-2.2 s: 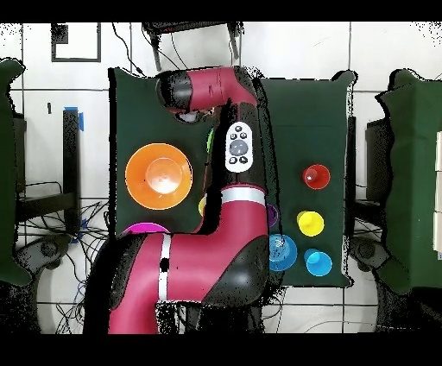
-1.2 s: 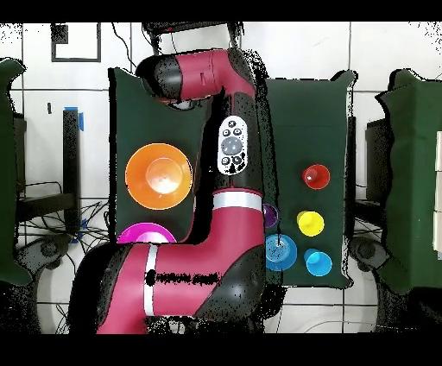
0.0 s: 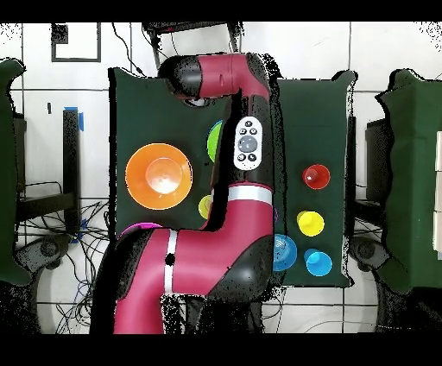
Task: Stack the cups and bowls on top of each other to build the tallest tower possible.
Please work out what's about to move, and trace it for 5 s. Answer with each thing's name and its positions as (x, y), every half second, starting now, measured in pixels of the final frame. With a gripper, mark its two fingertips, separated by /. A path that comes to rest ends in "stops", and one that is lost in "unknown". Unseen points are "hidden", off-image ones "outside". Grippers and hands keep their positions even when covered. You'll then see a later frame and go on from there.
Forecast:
gripper: (212, 84)/(224, 88) (226, 79)/(238, 83) (226, 71)/(238, 76) (224, 72)/(236, 77) (223, 75)/(235, 80) (217, 72)/(230, 77) (195, 79)/(210, 84) (186, 99)/(201, 103) (200, 114)/(215, 118) (222, 113)/(237, 118) (219, 112)/(234, 118)

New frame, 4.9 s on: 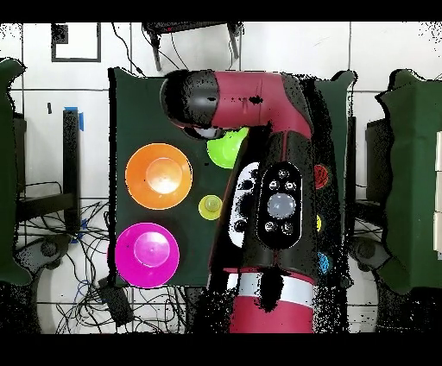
gripper: (224, 113)/(239, 119) (208, 108)/(223, 114) (206, 106)/(221, 111) (210, 102)/(226, 108) (213, 101)/(228, 107) (216, 106)/(231, 111) (207, 112)/(221, 116) (181, 115)/(196, 119) (177, 110)/(191, 113) (182, 105)/(196, 109) (194, 116)/(207, 119)

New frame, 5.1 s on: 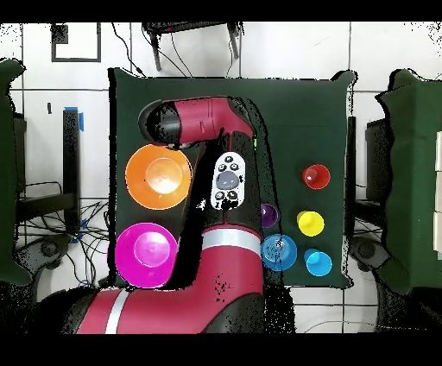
gripper: (194, 118)/(208, 121) (195, 127)/(208, 130) (192, 118)/(207, 121) (191, 108)/(206, 112) (190, 107)/(206, 111) (197, 108)/(213, 112) (207, 108)/(222, 113) (211, 111)/(226, 114) (211, 125)/(225, 126) (208, 128)/(222, 129) (202, 130)/(215, 130)

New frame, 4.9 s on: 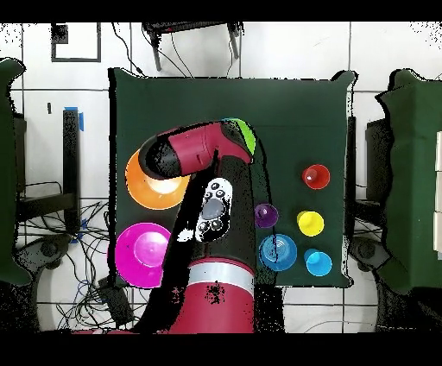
green bowl: (232, 144) (232, 144) (232, 144) (232, 144) (228, 147) (239, 153) stops
gripper: (203, 130)/(217, 130) (188, 132)/(202, 132) (180, 133)/(193, 132) (186, 142)/(198, 141) (189, 140)/(201, 140) (191, 138)/(203, 137) (190, 138)/(204, 138) (187, 130)/(202, 131) (185, 131)/(200, 132) (188, 145)/(202, 146) (193, 165)/(207, 166)

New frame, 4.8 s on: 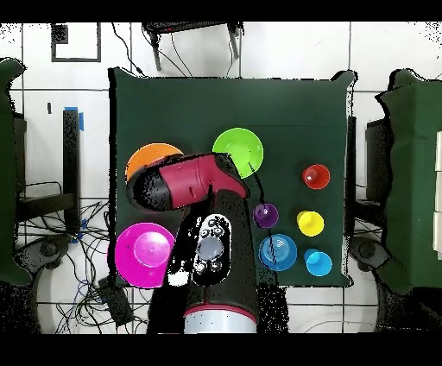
gripper: (192, 158)/(207, 160) (194, 176)/(208, 177) (185, 176)/(199, 177) (163, 175)/(177, 175) (166, 173)/(180, 173) (178, 166)/(192, 167) (194, 164)/(207, 166) (194, 162)/(207, 164) (191, 162)/(205, 164) (188, 162)/(202, 164) (185, 164)/(198, 166)

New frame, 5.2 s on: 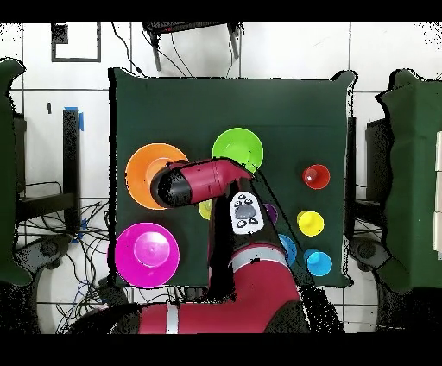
orange bowl: (159, 176) (161, 175) (164, 173) (166, 162) (166, 161) (169, 154) (173, 147) (173, 143) (166, 139) (176, 130) (200, 122)
gripper: (183, 166)/(196, 167) (186, 165)/(199, 165) (189, 161)/(198, 161) (194, 157)/(198, 157) (195, 157)/(198, 157) (195, 153)/(198, 154) (205, 145)/(205, 145) (206, 138)/(206, 138) (197, 138)/(197, 138) (207, 128)/(207, 128) (242, 123)/(242, 123)

